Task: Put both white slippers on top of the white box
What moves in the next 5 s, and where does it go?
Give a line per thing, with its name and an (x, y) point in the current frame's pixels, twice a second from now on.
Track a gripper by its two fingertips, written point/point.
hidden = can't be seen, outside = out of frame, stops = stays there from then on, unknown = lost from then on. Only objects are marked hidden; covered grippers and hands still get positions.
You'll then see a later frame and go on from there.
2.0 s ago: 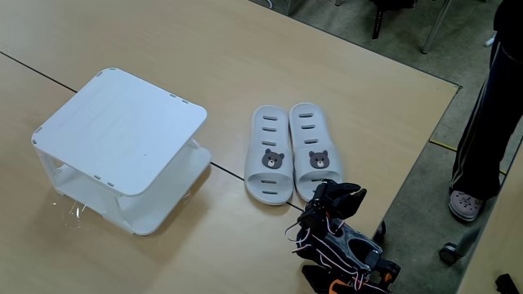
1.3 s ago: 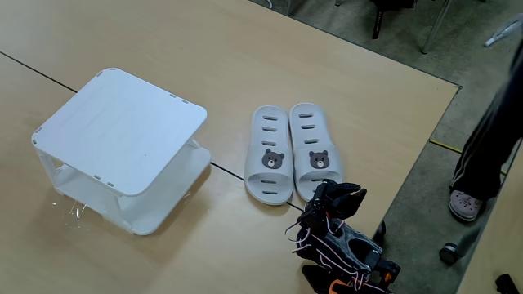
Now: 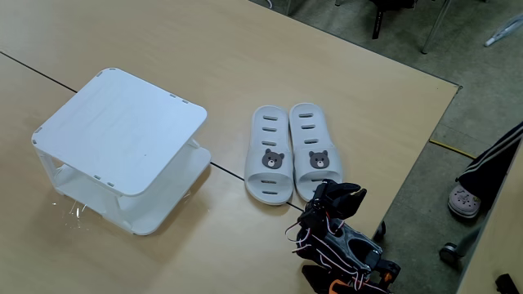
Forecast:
white bear slipper: (269, 155) (269, 155) (269, 155) (269, 155) (269, 155) (269, 154) (270, 153) (271, 152) (267, 127) (259, 87) (235, 59)
black robot gripper: (366, 189)/(360, 186) (343, 176)/(337, 172) (231, 155)/(229, 159) (233, 184)/(233, 189) (252, 173)/(253, 188) (266, 163)/(268, 185) (270, 155)/(273, 177) (274, 148)/(278, 170) (272, 121)/(275, 141) (264, 82)/(267, 99) (246, 56)/(248, 70)

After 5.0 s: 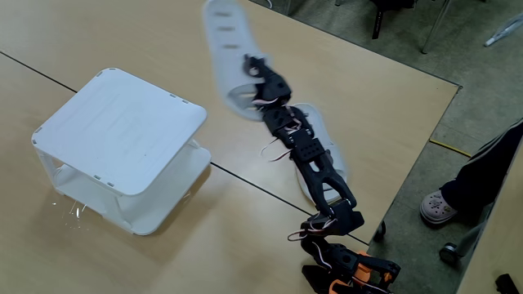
white bear slipper: (235, 59) (142, 151) (113, 153) (107, 152) (102, 152) (96, 151) stops
black robot gripper: (246, 56)/(248, 70) (170, 135)/(173, 148) (132, 134)/(137, 148) (124, 134)/(133, 152) (117, 133)/(128, 156) (109, 133)/(123, 160) (109, 132)/(123, 161) (129, 134)/(138, 161) (170, 143)/(174, 168) (204, 160)/(205, 179) (211, 184)/(212, 191)

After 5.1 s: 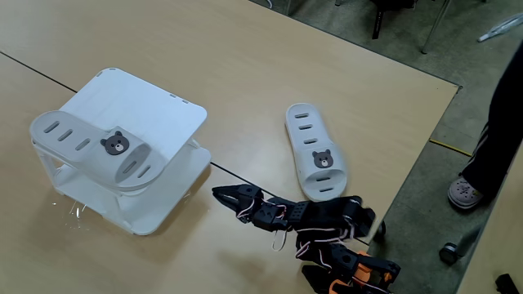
white bear slipper: (315, 153) (315, 153) (315, 153) (315, 152) (312, 150) (305, 146) (304, 145) (304, 144) (305, 143) (307, 140) (315, 124)
black robot gripper: (212, 189)/(213, 194) (239, 178)/(240, 183) (299, 157)/(301, 173) (330, 152)/(326, 169) (331, 151)/(326, 169) (311, 153)/(308, 170) (306, 152)/(306, 170) (305, 147)/(306, 168) (302, 131)/(303, 155) (306, 126)/(305, 145) (318, 108)/(314, 125)

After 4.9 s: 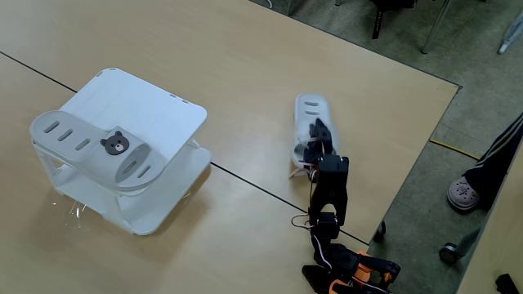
white bear slipper: (315, 133) (315, 87) (311, 29) (241, 44) (168, 104) (148, 109) (137, 106) (137, 108) stops
black robot gripper: (318, 118)/(314, 135) (317, 68)/(314, 84) (316, 19)/(313, 34) (242, 30)/(243, 47) (170, 82)/(177, 95) (149, 88)/(156, 100) (138, 86)/(146, 100) (139, 87)/(150, 112) (141, 93)/(155, 122) (152, 99)/(162, 127) (192, 107)/(196, 129)

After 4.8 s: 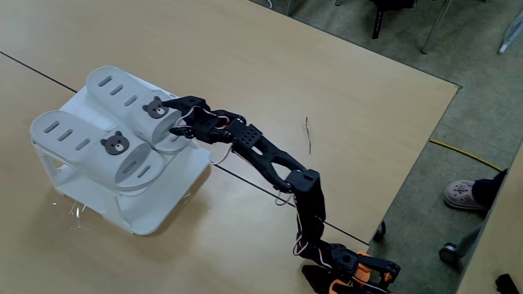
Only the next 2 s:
black robot gripper: (162, 104)/(168, 130) (237, 113)/(237, 127) (313, 122)/(306, 124) (346, 167)/(338, 165) (368, 189)/(362, 185)

